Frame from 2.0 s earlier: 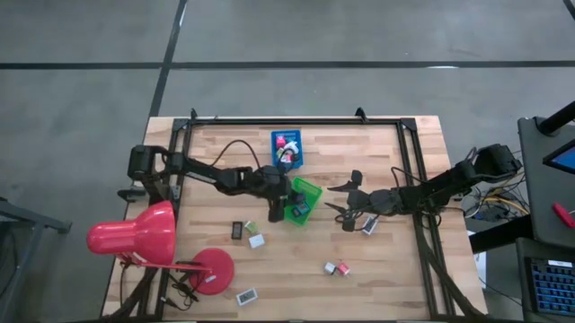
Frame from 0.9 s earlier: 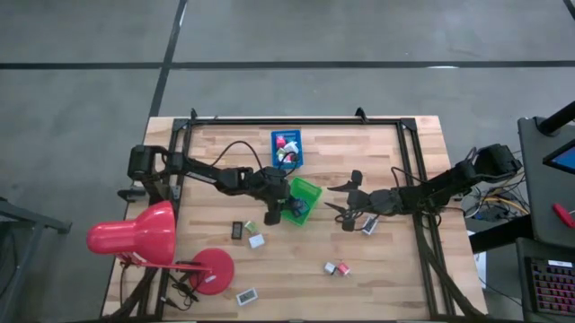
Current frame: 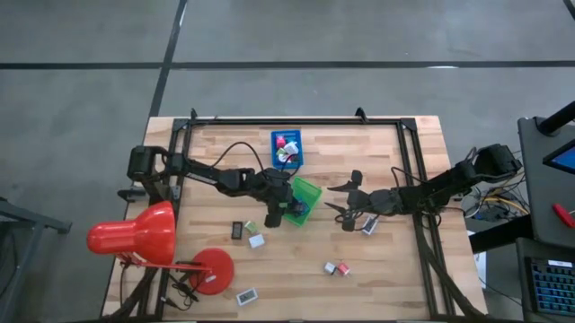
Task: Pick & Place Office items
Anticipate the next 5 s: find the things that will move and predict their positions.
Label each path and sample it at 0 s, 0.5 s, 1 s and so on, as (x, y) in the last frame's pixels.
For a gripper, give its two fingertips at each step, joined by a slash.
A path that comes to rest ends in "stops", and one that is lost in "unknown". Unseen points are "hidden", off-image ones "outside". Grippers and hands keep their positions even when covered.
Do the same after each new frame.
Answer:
robot's left gripper: (298, 203)/(296, 213) (298, 203)/(295, 216) (304, 199)/(300, 214) (297, 197)/(293, 212) (289, 194)/(285, 210) (286, 196)/(281, 211) (285, 196)/(280, 211) (271, 197)/(266, 213) (266, 203)/(260, 219) (264, 209)/(256, 224) (264, 211)/(256, 226)
robot's right gripper: (324, 202)/(327, 190) (324, 202)/(327, 190) (324, 203)/(327, 190) (329, 210)/(331, 198) (339, 221)/(340, 208) (341, 218)/(350, 212) (344, 226)/(354, 223) (368, 231)/(380, 233) (358, 234)/(370, 235) (370, 230)/(387, 232) (358, 225)/(377, 229)

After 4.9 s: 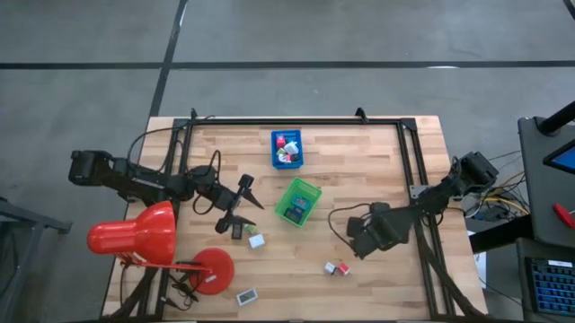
robot's right gripper: (363, 228)/(382, 231) (356, 222)/(376, 227) (361, 222)/(380, 227) (359, 223)/(375, 227) (362, 224)/(370, 226) (362, 225)/(369, 226) (361, 225)/(368, 225) (353, 214)/(360, 214) (345, 203)/(351, 202) (343, 198)/(349, 196) (341, 196)/(347, 193)

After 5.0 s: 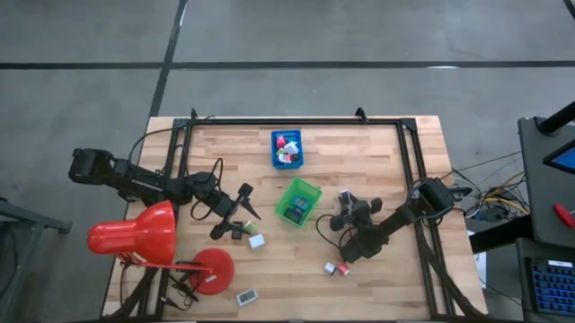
white digital thermometer: (345, 196) (343, 192) (343, 199) (343, 217) (329, 196) hidden hidden (303, 199) stops
robot's right gripper: (341, 196)/(347, 193) (340, 192)/(346, 189) (339, 201)/(345, 197) (343, 224)/(347, 218) (321, 199)/(327, 194) (290, 201)/(294, 195) (294, 207)/(296, 200) (299, 202)/(300, 196) (299, 205)/(300, 195) (295, 201)/(297, 191) (290, 217)/(291, 206)

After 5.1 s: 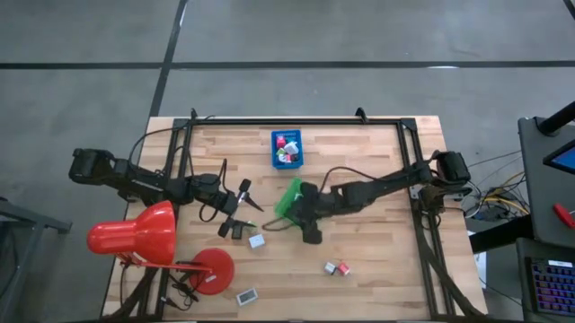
robot's right gripper: (293, 223)/(293, 211) (309, 244)/(310, 232) (317, 257)/(319, 245) (325, 269)/(329, 257) (328, 276)/(333, 260) (331, 274)/(337, 259) (329, 273)/(334, 259) (328, 267)/(331, 260) (327, 268)/(330, 261) (320, 267)/(321, 260) (304, 259)/(305, 252)

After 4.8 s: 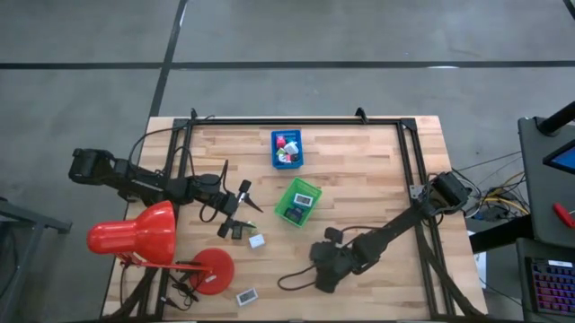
white plug adapter: hidden hidden (291, 259) (290, 262) (288, 256) (283, 241) (278, 204) (279, 159) (282, 148) (285, 136) (283, 143)
robot's right gripper: (312, 262)/(314, 255) (293, 255)/(295, 247) (288, 261)/(288, 253) (290, 268)/(287, 260) (289, 265)/(286, 257) (282, 246)/(280, 238) (275, 208)/(275, 200) (276, 163)/(277, 157) (274, 146)/(275, 140) (283, 142)/(285, 137) (285, 151)/(287, 146)

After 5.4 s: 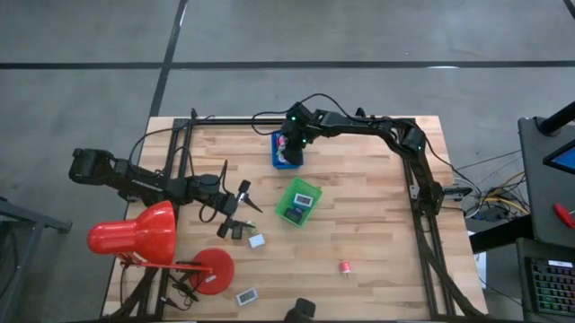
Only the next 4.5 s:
robot's left gripper: (262, 213)/(255, 228) (262, 213)/(255, 228) (262, 213)/(256, 228) (262, 213)/(255, 227) (261, 212)/(254, 227) (261, 210)/(255, 225) (262, 208)/(256, 223) (262, 208)/(256, 223) (260, 213)/(255, 227) (254, 223)/(248, 237)
robot's right gripper: (283, 153)/(284, 148) (283, 153)/(284, 148) (281, 154)/(286, 143) (265, 146)/(268, 134) (251, 150)/(252, 138) (270, 151)/(273, 138) (297, 184)/(300, 170) (316, 212)/(316, 197) (334, 213)/(334, 198) (334, 215)/(334, 200)

